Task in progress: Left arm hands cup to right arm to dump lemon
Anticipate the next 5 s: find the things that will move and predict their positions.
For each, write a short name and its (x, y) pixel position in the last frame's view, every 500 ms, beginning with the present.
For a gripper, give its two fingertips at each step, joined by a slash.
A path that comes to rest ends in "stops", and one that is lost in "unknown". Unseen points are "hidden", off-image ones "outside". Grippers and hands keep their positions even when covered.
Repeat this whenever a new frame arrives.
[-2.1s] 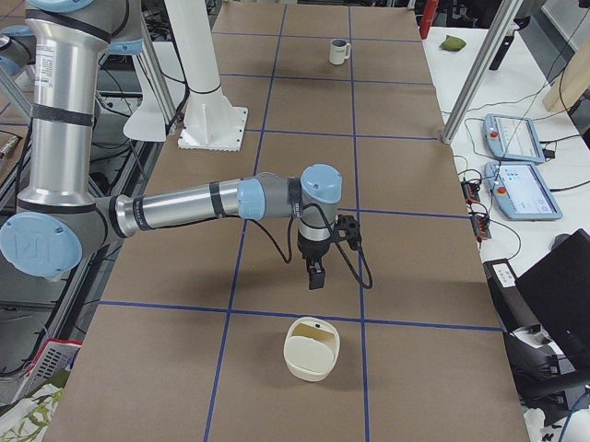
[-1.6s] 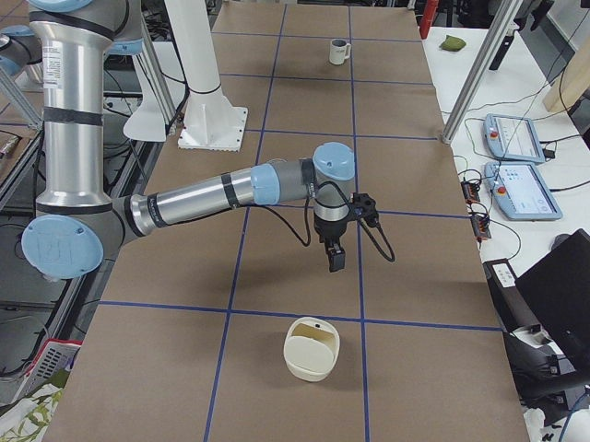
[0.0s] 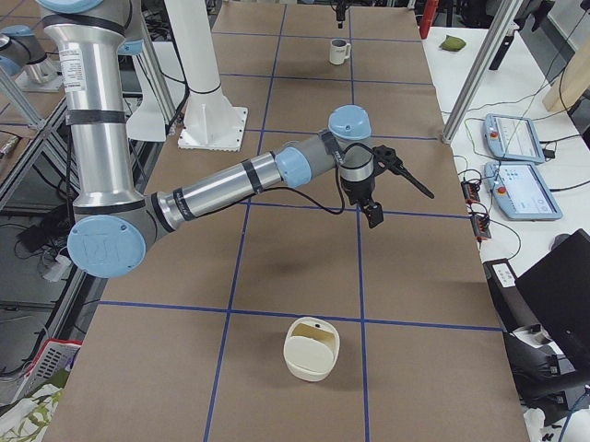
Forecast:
white mug: (339, 52) (339, 52) (339, 52) (338, 52) (349, 45) (362, 38) (374, 31) (377, 45) (380, 58) (382, 72) (380, 77)
robot's left gripper: (343, 23)/(340, 30) (340, 37)/(339, 45) (339, 40)/(338, 45) (338, 43)/(338, 43) (341, 34)/(341, 34) (359, 18)/(359, 18) (372, 23)/(373, 23) (378, 42)/(378, 42) (381, 58)/(381, 58) (380, 63)/(380, 63) (376, 69)/(376, 69)
robot's right gripper: (355, 205)/(373, 226) (355, 204)/(373, 225) (354, 204)/(372, 225) (354, 204)/(372, 225) (358, 195)/(378, 214) (362, 167)/(386, 179) (367, 135)/(389, 145) (365, 105)/(382, 113) (362, 91)/(378, 98) (362, 88)/(376, 95) (360, 86)/(375, 92)

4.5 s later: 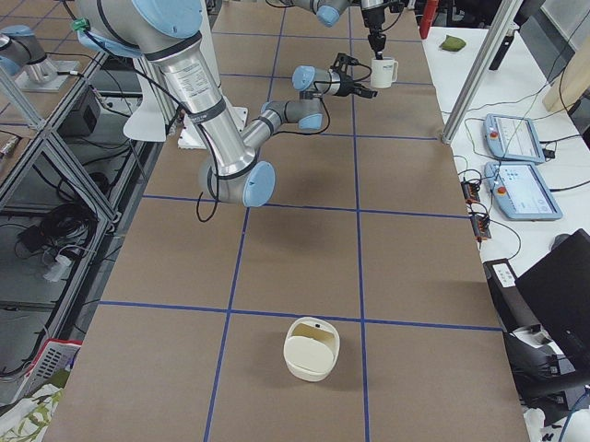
white mug: (383, 73) (379, 78) (376, 82) (374, 83) (372, 85) stops
robot's left gripper: (379, 64)/(379, 64) (376, 69)/(376, 69) (373, 73)/(373, 73) (370, 76)/(370, 76) (368, 76)/(369, 76) (366, 77)/(366, 78) (364, 79)/(364, 79) (362, 78)/(363, 78) (362, 78)/(362, 78) (361, 78)/(363, 78) (360, 68)/(365, 70)

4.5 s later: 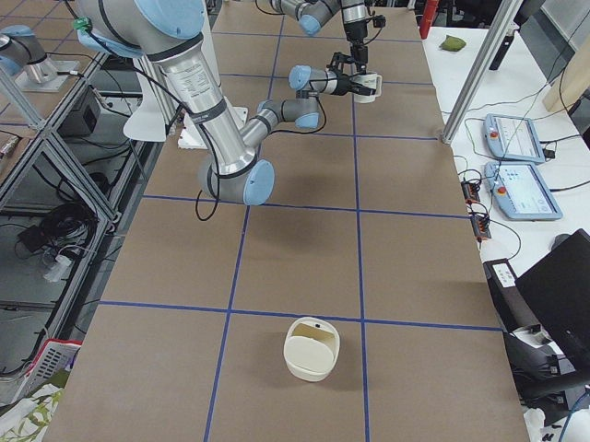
white mug: (366, 87) (369, 88) (372, 89) (374, 99) (374, 112) (364, 139) (340, 183) (317, 227) (311, 256) (311, 273) (315, 279)
lemon slice: hidden hidden hidden hidden hidden hidden hidden (313, 232) (309, 255) (307, 268) hidden
robot's left gripper: (361, 77)/(363, 78) (360, 68)/(366, 70) (367, 48)/(370, 51) (370, 28)/(370, 34) (369, 7)/(364, 15) (366, 3)/(360, 11) stops
robot's right gripper: (361, 87)/(374, 92) (360, 89)/(374, 94) (366, 88)/(380, 93) (374, 93)/(387, 101) (374, 106)/(387, 117) (360, 127)/(368, 146) (335, 171)/(341, 195) (319, 214)/(321, 242) (317, 238)/(315, 267) (318, 261)/(313, 286) (327, 274)/(320, 292)

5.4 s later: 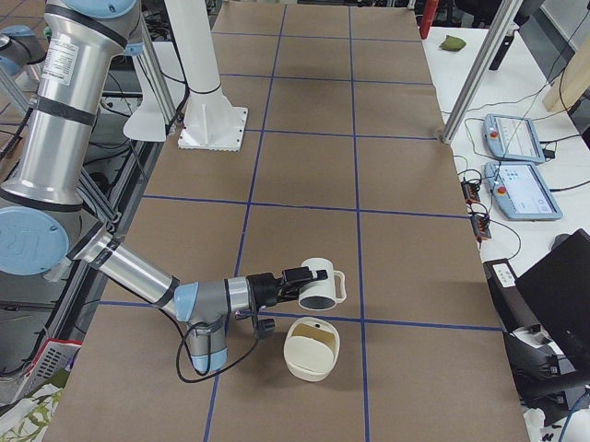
white mug: (318, 284) (316, 289) (315, 290) (314, 291) (313, 283) (313, 269) (317, 260) (332, 244) (360, 221) (377, 194) (381, 163)
robot's right gripper: (328, 275)/(320, 287) (326, 284)/(319, 285) (322, 295)/(316, 285) (323, 295)/(317, 282) (323, 291)/(318, 280) (321, 257)/(315, 265) (316, 238)/(315, 263) (327, 237)/(335, 268) (356, 222)/(373, 244) (375, 190)/(395, 206) (388, 159)/(406, 172)

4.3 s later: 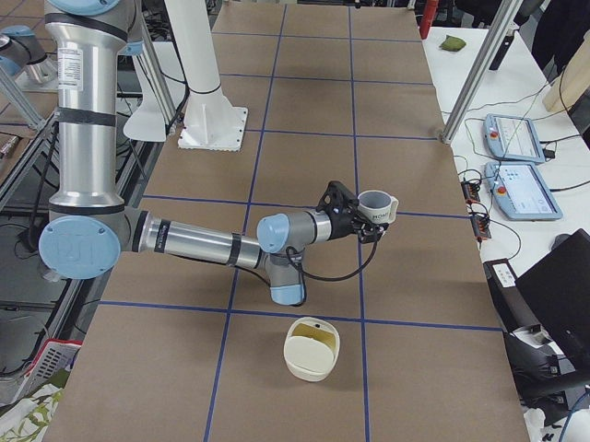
white mug: (374, 209) (379, 178) (383, 147) (387, 118) (387, 99) (386, 88) (382, 85) (379, 82) stops
robot's left gripper: (364, 4)/(358, 10) (364, 5)/(360, 12) (363, 14)/(361, 19) (362, 27)/(365, 30) (363, 38)/(368, 40) (363, 49)/(369, 52) (364, 61)/(372, 64) (369, 69)/(375, 70) stops
robot's right gripper: (368, 206)/(388, 224) (384, 176)/(403, 191) (387, 142)/(403, 153) (382, 116)/(395, 125) (383, 97)/(394, 104) (385, 89)/(395, 95) (380, 87)/(389, 93) (376, 82)/(385, 88) stops

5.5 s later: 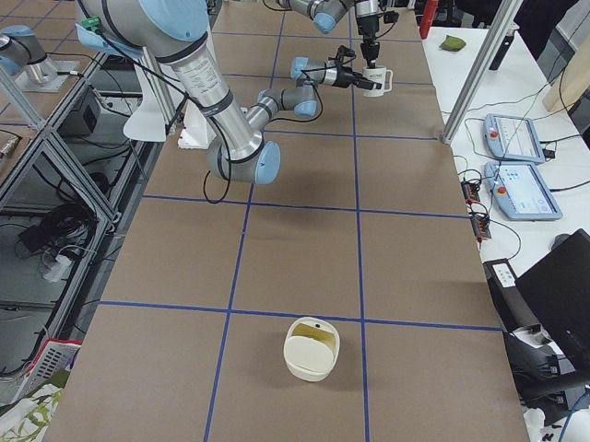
white mug: (375, 81) (376, 81) (376, 81) (376, 81) (376, 81) (376, 81) (376, 81) (374, 78) (372, 74) (361, 66) (347, 56)
robot's left gripper: (370, 73)/(372, 73) (371, 73)/(371, 73) (371, 74)/(371, 74) (371, 74)/(372, 74) (372, 74)/(372, 74) (372, 74)/(372, 74) (372, 74)/(372, 74) (372, 73)/(372, 73) (368, 68)/(368, 68) (360, 56)/(360, 56) (347, 47)/(347, 47)
robot's right gripper: (373, 81)/(381, 87) (372, 81)/(381, 87) (370, 84)/(379, 90) (355, 84)/(363, 89) (343, 84)/(351, 90) (334, 79)/(343, 87) (343, 91)/(352, 102) (368, 115)/(377, 128) (374, 139)/(382, 156) (377, 157)/(387, 174) (375, 173)/(386, 194)

